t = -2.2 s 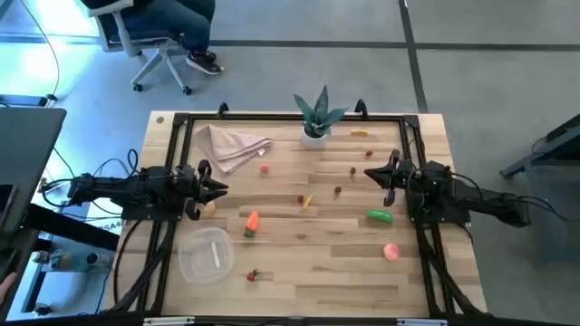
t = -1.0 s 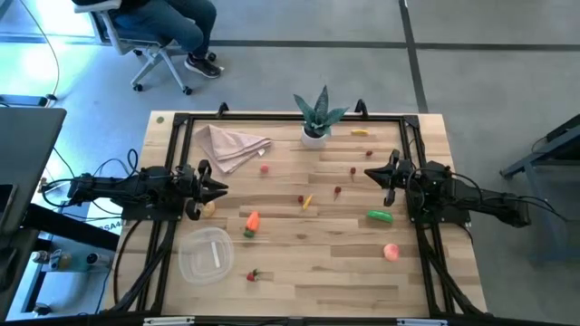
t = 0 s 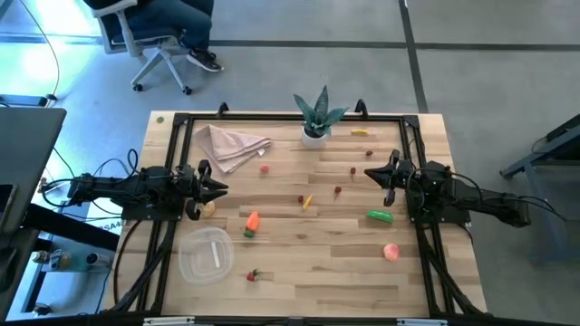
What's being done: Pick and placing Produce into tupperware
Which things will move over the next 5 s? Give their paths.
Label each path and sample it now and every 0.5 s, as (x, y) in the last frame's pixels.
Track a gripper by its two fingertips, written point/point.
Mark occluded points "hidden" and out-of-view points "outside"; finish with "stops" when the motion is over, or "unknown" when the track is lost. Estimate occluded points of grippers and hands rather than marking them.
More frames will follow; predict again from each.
robot's left gripper: (228, 189)/(227, 193) (228, 189)/(227, 193) (228, 189)/(227, 193) (228, 189)/(227, 193) (228, 189)/(227, 193) (227, 185)/(226, 189) (200, 180)/(197, 185) (229, 169)/(229, 173) (227, 201)/(229, 205) (209, 228)/(211, 232) (216, 243)/(218, 246)

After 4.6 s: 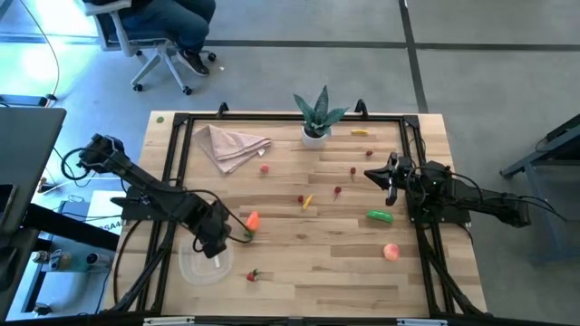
clear plastic tupperware: (206, 255) (214, 248) (225, 242) (241, 242) (255, 238) (269, 235) (269, 235) (276, 236) (279, 236) stops
orange toy carrot: (252, 224) (253, 223) (254, 223) hidden hidden (252, 172) (254, 167) stops
robot's left gripper: (209, 232)/(211, 236) (222, 243)/(223, 247) (243, 236)/(244, 239) (254, 225)/(254, 229) (266, 230)/(267, 233) (287, 231)/(287, 235) (291, 240)/(290, 244) (300, 242)/(298, 246) (305, 231)/(304, 236) (293, 199)/(293, 203) (272, 160)/(273, 164)

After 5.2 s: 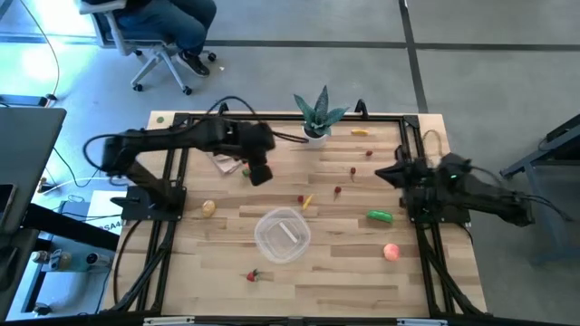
robot's left gripper: (264, 156)/(266, 160) (252, 161)/(254, 165) (249, 155)/(251, 159) (247, 148)/(249, 151) (247, 153)/(252, 161) (249, 157)/(255, 170) (252, 158)/(259, 172) (251, 158)/(259, 172) (249, 161)/(257, 174) (249, 161)/(257, 174) (251, 166)/(257, 175)

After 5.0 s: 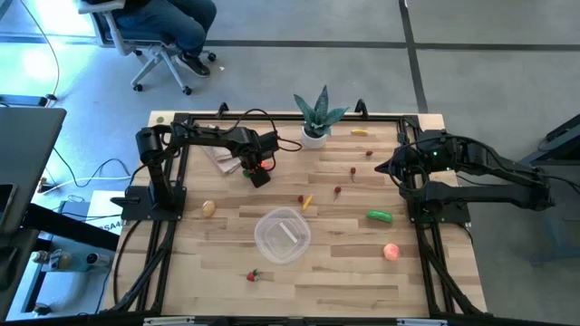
orange toy carrot: (256, 168) (257, 168) (257, 168) (257, 168) (259, 163) (262, 168) (274, 208) (283, 227) (281, 225) hidden hidden
robot's left gripper: (251, 166)/(257, 175) (252, 167)/(256, 174) (252, 167)/(256, 174) (252, 166)/(256, 174) (253, 162)/(257, 170) (261, 166)/(264, 175) (278, 211)/(277, 222) (284, 224)/(283, 234) (279, 226)/(278, 236) stops

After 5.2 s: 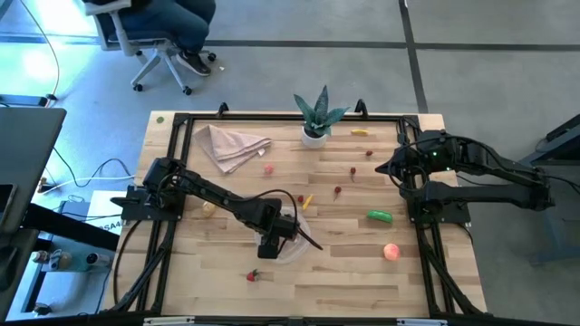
robot's left gripper: (276, 228)/(275, 238) (276, 228)/(275, 239) (277, 229)/(276, 244) (273, 207)/(272, 223) (258, 163)/(264, 177) (266, 155)/(272, 167) (265, 158)/(271, 170) (265, 162)/(271, 174) (266, 163)/(272, 175) stops

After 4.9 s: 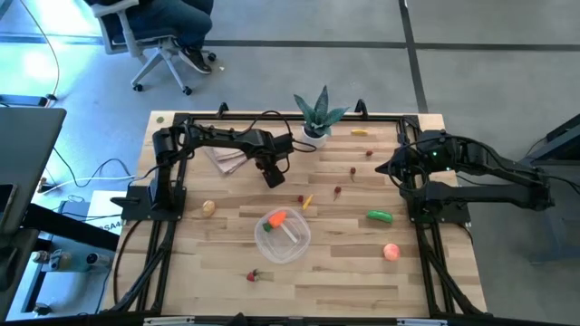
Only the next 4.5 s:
robot's left gripper: (267, 166)/(270, 173) (267, 167)/(270, 173) (267, 167)/(270, 172) (268, 170)/(271, 176) (278, 188)/(279, 195) (278, 235)/(276, 243) (281, 236)/(280, 243) (274, 235)/(272, 242) stops

